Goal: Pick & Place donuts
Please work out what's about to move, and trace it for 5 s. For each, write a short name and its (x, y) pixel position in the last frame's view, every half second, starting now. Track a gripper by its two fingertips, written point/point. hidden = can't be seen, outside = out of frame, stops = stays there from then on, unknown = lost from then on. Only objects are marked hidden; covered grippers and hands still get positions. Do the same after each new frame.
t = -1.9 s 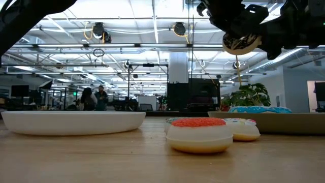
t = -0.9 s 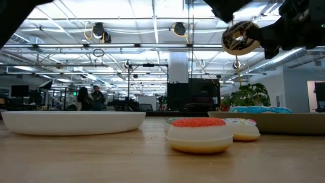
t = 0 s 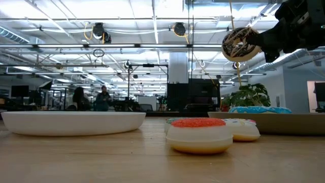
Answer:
chocolate drizzled donut: (242, 44) (242, 42) (244, 41) (252, 45) (280, 62) (309, 80) (315, 91) (320, 101) (322, 102) (324, 104) (324, 108)
brown plate: (288, 124) (288, 124) (288, 124) (288, 124) (288, 124) (288, 124) (291, 124) (294, 124) (297, 124) (300, 125) (303, 125)
blue frosted donut: (260, 116) (260, 116) (260, 116) (260, 116) (260, 116) (260, 116) (263, 116) (265, 116) (269, 117) (272, 117) (278, 117)
robot's left gripper: outside outside (105, 2)/(105, 2) (105, 35)/(105, 35) stops
robot's right gripper: (246, 47)/(246, 47) (247, 43)/(246, 44) (246, 41)/(246, 41) (260, 37)/(260, 38) (289, 50)/(289, 51) (317, 74)/(317, 75) outside outside outside outside outside

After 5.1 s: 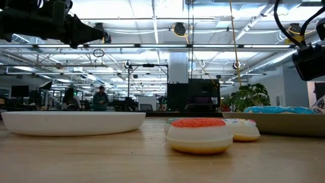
chocolate drizzled donut: (324, 109) (324, 108) (324, 111) (324, 115) stops
robot's left gripper: (106, 36)/(106, 35) (106, 35)/(106, 35) (106, 37)/(106, 36) (105, 39)/(105, 39) (106, 38)/(106, 37) (105, 39)/(105, 39) (106, 41)/(106, 41) (106, 40)/(106, 39) (106, 38)/(106, 38) outside outside
robot's right gripper: outside outside outside (281, 55)/(280, 62) (266, 19)/(266, 19) (264, 12)/(263, 12) (259, 27)/(259, 27) (258, 24)/(258, 24) (258, 21)/(258, 21) (257, 27)/(257, 27) (257, 24)/(257, 24)

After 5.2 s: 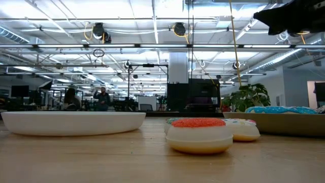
blue frosted donut: hidden hidden hidden hidden hidden hidden hidden (0, 24) (91, 26) (94, 13) (96, 14)
robot's left gripper: outside outside outside outside outside outside outside outside (89, 37)/(88, 36) (88, 12)/(87, 11) (98, 21)/(97, 21)

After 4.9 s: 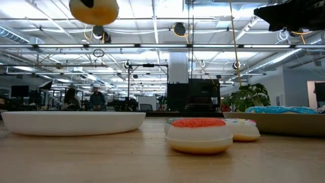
blue frosted donut: (94, 9) (108, 46) (117, 80) (109, 100) (105, 109) (105, 111) (104, 114) stops
robot's left gripper: (94, 16)/(94, 15) (114, 57)/(113, 56) (115, 91)/(114, 91) (107, 108)/(107, 109) (104, 116)/(103, 117) (105, 116)/(101, 118) (107, 112)/(100, 115) (132, 51)/(124, 48) outside outside (70, 1)/(70, 1)

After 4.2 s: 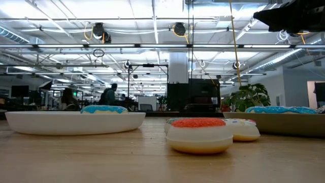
robot's left gripper: outside outside (74, 24)/(74, 24) (78, 50)/(78, 50) (80, 72)/(79, 72) (86, 65)/(86, 65) (87, 63)/(87, 63) (87, 65)/(87, 65) (88, 67)/(88, 67) (87, 70)/(87, 70) (87, 71)/(87, 71)
robot's right gripper: (257, 21)/(257, 21) (257, 21)/(257, 21) (257, 23)/(257, 23) (257, 22)/(257, 22) (250, 12)/(250, 12) outside outside outside outside outside outside

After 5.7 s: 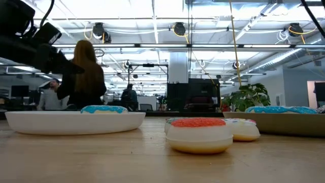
pale yellow donut: hidden hidden hidden (113, 7) (109, 42) (103, 67) (96, 77) (90, 79) (95, 94) (99, 103) (103, 105)
robot's left gripper: (86, 73)/(86, 73) (86, 73)/(86, 73) (86, 73)/(86, 73) (86, 72)/(86, 72) (86, 72)/(86, 72) (86, 72)/(86, 72) (86, 72)/(86, 72) (86, 72)/(86, 72) (86, 72)/(86, 72) (86, 72)/(86, 72) (83, 82)/(82, 82)
robot's right gripper: outside outside outside (119, 9)/(119, 9) (114, 52)/(114, 52) (104, 78)/(104, 78) (107, 110)/(107, 110) (95, 88)/(95, 88) (100, 119)/(101, 119) (103, 114)/(103, 114) (107, 116)/(107, 116)

